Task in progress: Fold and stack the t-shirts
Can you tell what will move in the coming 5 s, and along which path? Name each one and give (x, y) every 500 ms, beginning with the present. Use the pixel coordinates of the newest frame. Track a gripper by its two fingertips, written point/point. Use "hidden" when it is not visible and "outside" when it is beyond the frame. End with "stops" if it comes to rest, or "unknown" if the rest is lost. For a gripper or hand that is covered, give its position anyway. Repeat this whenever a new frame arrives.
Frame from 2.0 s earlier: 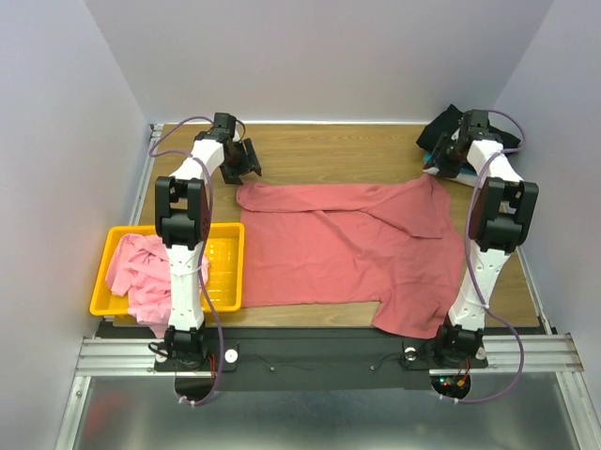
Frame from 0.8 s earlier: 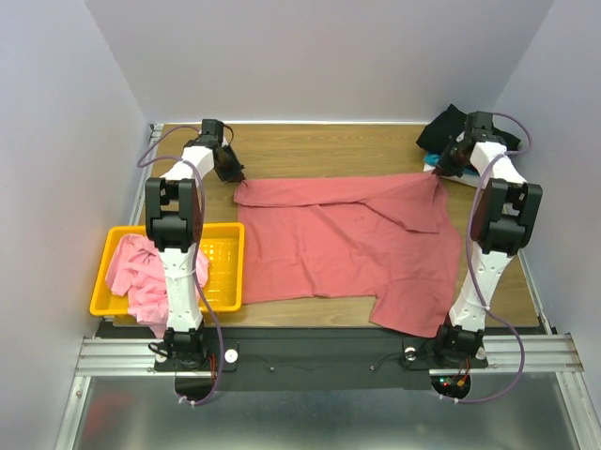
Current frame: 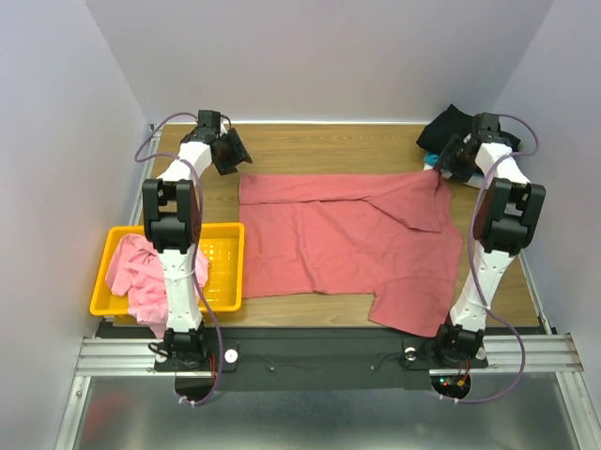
robot's left gripper: (237, 170)/(252, 161) (254, 173)/(271, 166) (277, 178)/(295, 172) (279, 179)/(296, 172) (280, 181)/(297, 175) (281, 186)/(298, 180) stops
robot's right gripper: (432, 167)/(447, 177) (416, 184)/(433, 193) (398, 208)/(416, 215) (398, 216)/(415, 221) (405, 217)/(406, 217) (403, 213)/(403, 213) (400, 219)/(415, 222) (414, 226)/(427, 231) (417, 227)/(428, 233) (429, 229)/(429, 229) (443, 223)/(452, 225)

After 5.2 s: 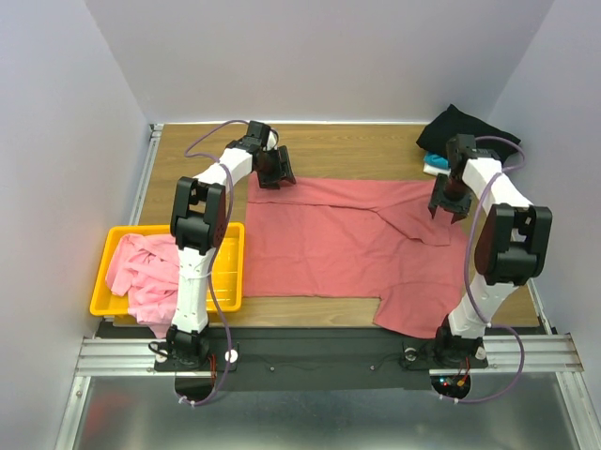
robot's right gripper: (434, 216)/(451, 221) (394, 212)/(411, 214) (395, 228)/(411, 228) (406, 231)/(415, 230) (412, 218)/(412, 218) (416, 207)/(427, 207) (398, 207)/(409, 206) (393, 220)/(404, 219) (402, 219)/(407, 218) (404, 222)/(405, 222) (388, 231)/(390, 231)

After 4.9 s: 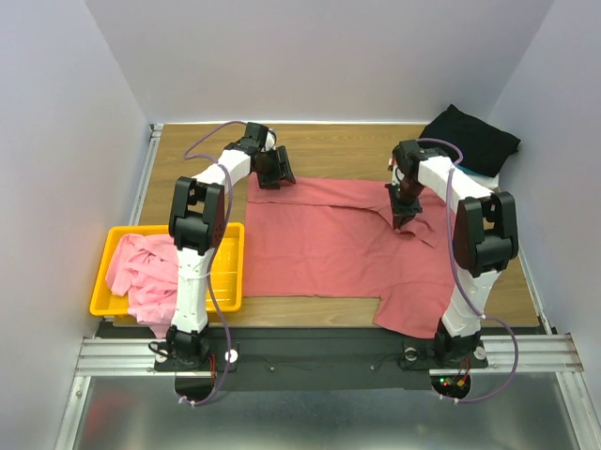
robot's left gripper: (279, 187)/(296, 181) (279, 187)/(296, 182) (282, 182)/(299, 177) (288, 180)/(304, 175) (287, 185)/(303, 179) (284, 188)/(300, 183) (284, 188)/(300, 183) (282, 187)/(298, 182) (273, 185)/(289, 179) (266, 182)/(282, 175) (262, 183)/(278, 174)
robot's right gripper: (393, 228)/(394, 228) (385, 229)/(400, 231) (438, 223)/(451, 231) (435, 230)/(445, 238) (437, 234)/(441, 237) (444, 233)/(445, 234) (453, 236)/(453, 236) (451, 229)/(466, 237) (450, 179)/(461, 187) (441, 181)/(449, 188) (452, 188)/(452, 188)

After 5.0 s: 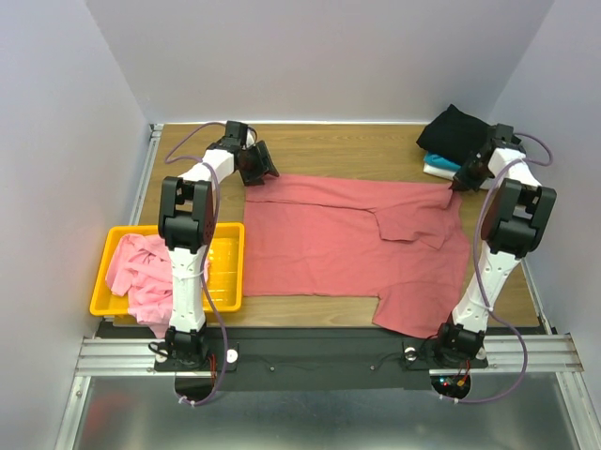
robot's left gripper: (262, 183)/(278, 174) (265, 180)/(280, 172) (268, 171)/(283, 163) (270, 179)/(286, 172) (275, 174)/(291, 167) (280, 161)/(295, 155) (260, 164)/(282, 159) (256, 239)/(279, 236) (253, 258)/(274, 251) (253, 261)/(273, 254) (250, 264)/(270, 257)
robot's right gripper: (452, 188)/(452, 188) (452, 190)/(460, 197) (456, 180)/(471, 192) (423, 185)/(439, 196) (422, 191)/(437, 204) (424, 182)/(439, 195) (425, 179)/(441, 192) (424, 194)/(441, 206) (423, 201)/(440, 214) (423, 204)/(440, 217) (421, 215)/(438, 227)

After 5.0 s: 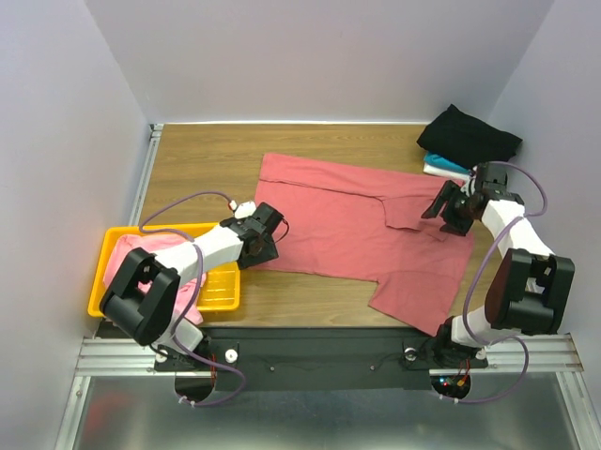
coral red t-shirt: (365, 234) (365, 234) (367, 234) (372, 233) (373, 229) (362, 222) (361, 221) stops
robot's left gripper: (250, 264)/(270, 257) (254, 267)/(267, 264) (269, 257)/(270, 256) (279, 238)/(281, 238) (277, 217)/(278, 216) (265, 207)/(266, 206) (265, 199)/(267, 199) stops
robot's right gripper: (421, 215)/(438, 227) (420, 223)/(437, 236) (422, 227)/(440, 240) (422, 238)/(441, 251) (425, 249)/(444, 262) (417, 252)/(436, 265) (388, 256)/(410, 263) (374, 296)/(397, 298) (370, 313)/(392, 315) (369, 319)/(392, 322) (378, 325)/(390, 327)

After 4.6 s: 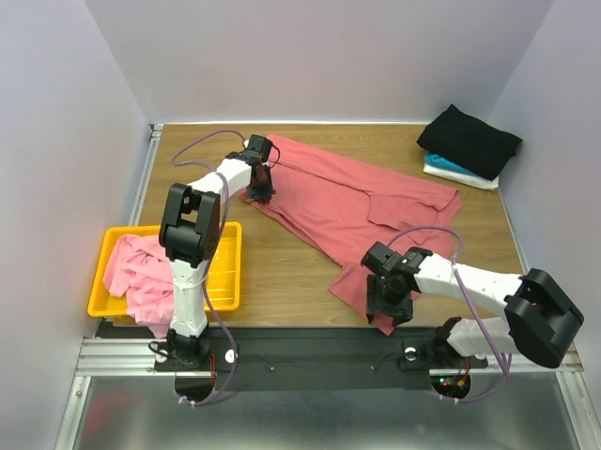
coral red t-shirt: (361, 219) (359, 217) (357, 214) (354, 210) (353, 205) (352, 200) (351, 196) stops
robot's left gripper: (267, 201)/(268, 201) (265, 201)/(267, 201) (263, 201)/(264, 201) (260, 185)/(262, 185) (264, 183)/(266, 183) (268, 174)/(269, 174) (266, 174)/(267, 174) (270, 165)/(271, 164) (270, 165)/(272, 164) (271, 161)/(272, 160) (271, 159)/(275, 157)
robot's right gripper: (370, 321)/(393, 324) (380, 325)/(388, 326) (377, 311)/(378, 312) (374, 289)/(375, 289) (388, 251)/(389, 251) (405, 226)/(405, 226) (409, 203)/(409, 203) (412, 195)/(412, 195) (416, 193)/(416, 193) (424, 189)/(425, 189) (425, 194)/(425, 194)

